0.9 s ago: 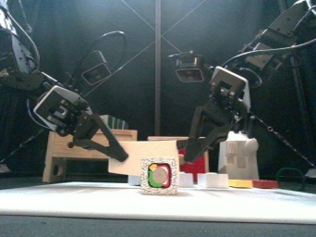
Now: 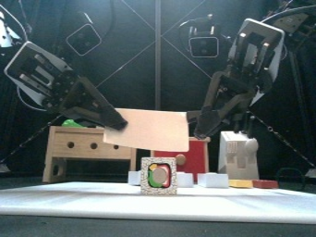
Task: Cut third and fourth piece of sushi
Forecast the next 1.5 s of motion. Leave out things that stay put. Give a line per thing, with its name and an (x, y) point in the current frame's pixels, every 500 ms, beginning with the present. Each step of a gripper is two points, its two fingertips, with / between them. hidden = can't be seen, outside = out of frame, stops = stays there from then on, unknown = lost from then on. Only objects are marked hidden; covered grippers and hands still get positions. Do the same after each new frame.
wooden toy cleaver: (155, 130) (157, 132) (157, 138) (154, 156)
left gripper: (125, 126)/(122, 127) (127, 129)/(124, 129) (126, 137)/(123, 138) (121, 156)/(119, 155)
right gripper: (199, 137)/(189, 120) (203, 140)/(192, 122) (203, 143)/(192, 126) (203, 160)/(190, 143)

